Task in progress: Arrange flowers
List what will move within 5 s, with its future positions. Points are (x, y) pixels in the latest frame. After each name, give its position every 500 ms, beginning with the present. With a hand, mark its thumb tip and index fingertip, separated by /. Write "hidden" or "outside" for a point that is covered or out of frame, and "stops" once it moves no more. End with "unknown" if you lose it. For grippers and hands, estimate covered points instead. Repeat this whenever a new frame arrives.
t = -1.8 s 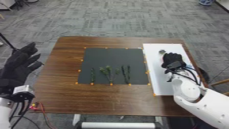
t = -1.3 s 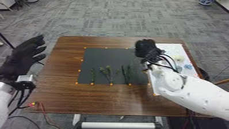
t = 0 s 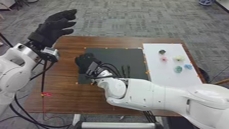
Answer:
left hand: (67, 20)/(76, 11) (72, 21)/(83, 11) (75, 22)/(86, 13) (76, 22)/(86, 13) (75, 22)/(85, 13) (73, 22)/(84, 13) (73, 22)/(83, 13) (72, 22)/(83, 13) (72, 22)/(83, 13) (69, 21)/(80, 12) (57, 26)/(67, 16)
right hand: (80, 67)/(77, 62) (79, 72)/(76, 64) (78, 76)/(75, 68) (81, 76)/(78, 69) (81, 76)/(78, 69) (80, 76)/(78, 69) (81, 76)/(79, 67) (81, 75)/(79, 67) (81, 75)/(79, 68) (77, 74)/(77, 65) (100, 73)/(99, 59)

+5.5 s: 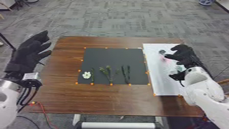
round teal flower: (178, 69) (178, 69) (178, 69) hidden hidden (118, 59) (93, 56) (86, 57) hidden (91, 62) (91, 62)
left hand: (39, 42)/(47, 32) (38, 47)/(47, 36) (38, 48)/(46, 38) (38, 48)/(47, 38) (48, 40)/(57, 31) (59, 25)/(69, 16) (63, 15)/(73, 5) (65, 13)/(76, 3) (67, 13)/(77, 2) stops
right hand: (169, 76)/(165, 56) (179, 84)/(174, 66) (180, 88)/(174, 70) (178, 82)/(175, 71) (156, 71)/(155, 64) (118, 62)/(116, 55) (94, 60)/(90, 52) (88, 62)/(84, 54) (91, 65)/(86, 57) stops

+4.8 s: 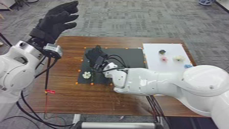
left hand: (67, 13)/(78, 2) (67, 13)/(78, 2) (67, 13)/(78, 2) (67, 13)/(78, 2) (67, 13)/(78, 2) (67, 13)/(77, 2) (67, 13)/(77, 2) (65, 13)/(76, 2) (63, 14)/(74, 3) (60, 14)/(71, 3) (33, 18)/(43, 6)
right hand: (91, 64)/(86, 56) (91, 64)/(87, 56) (91, 64)/(87, 56) (91, 64)/(87, 55) (92, 64)/(87, 55) (92, 65)/(87, 57) (93, 66)/(87, 59) (93, 66)/(86, 59) (92, 67)/(85, 58) (92, 67)/(83, 57) (94, 54)/(92, 38)

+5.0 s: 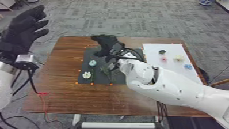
left hand: (33, 18)/(43, 6) (32, 29)/(42, 17) (32, 40)/(40, 29) (31, 51)/(39, 40) (32, 49)/(40, 39) (32, 47)/(41, 37) (45, 37)/(54, 27) (53, 28)/(63, 19) (55, 26)/(65, 16) (57, 25)/(66, 15) (56, 25)/(66, 15)
right hand: (94, 54)/(92, 38) (127, 62)/(124, 46) (159, 70)/(156, 54) (191, 78)/(189, 62) (187, 75)/(186, 65) (185, 72)/(184, 67) (158, 60)/(158, 55) (117, 62)/(115, 55) (106, 63)/(104, 55) (104, 63)/(102, 55) (103, 64)/(101, 56)

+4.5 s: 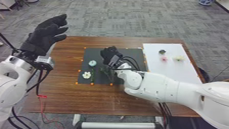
pink flower: (164, 59) (164, 59) (164, 59) (164, 59) (164, 59) (164, 59) (164, 59) (147, 56) (130, 53) (116, 51) (115, 57)
left hand: (57, 25)/(66, 15) (56, 25)/(66, 15) (56, 24)/(66, 14) (55, 24)/(65, 14) (54, 23)/(64, 13) (49, 30)/(59, 20) (45, 38)/(54, 27) (40, 43)/(49, 33) (36, 49)/(44, 39) (32, 53)/(40, 43) (33, 52)/(41, 42)
right hand: (104, 63)/(102, 55) (103, 64)/(101, 56) (102, 66)/(99, 57) (101, 64)/(99, 56) (101, 63)/(99, 54) (137, 64)/(133, 57) (172, 65)/(167, 61) (153, 61)/(149, 55) (133, 57)/(130, 50) (117, 55)/(116, 47) (115, 60)/(114, 52)

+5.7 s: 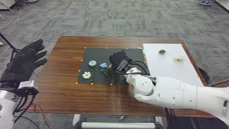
pale yellow flower: (179, 58) (179, 58) (179, 58) hidden hidden hidden (121, 47) (120, 57) (121, 59) (122, 59) (124, 59)
right hand: (113, 68)/(111, 60) (112, 66)/(110, 57) (118, 59)/(118, 49) (149, 45)/(151, 31) (171, 63)/(168, 57) (163, 62)/(161, 57) (128, 52)/(127, 44) (120, 60)/(117, 51) (121, 62)/(118, 54) (122, 62)/(119, 54) (124, 62)/(121, 53)

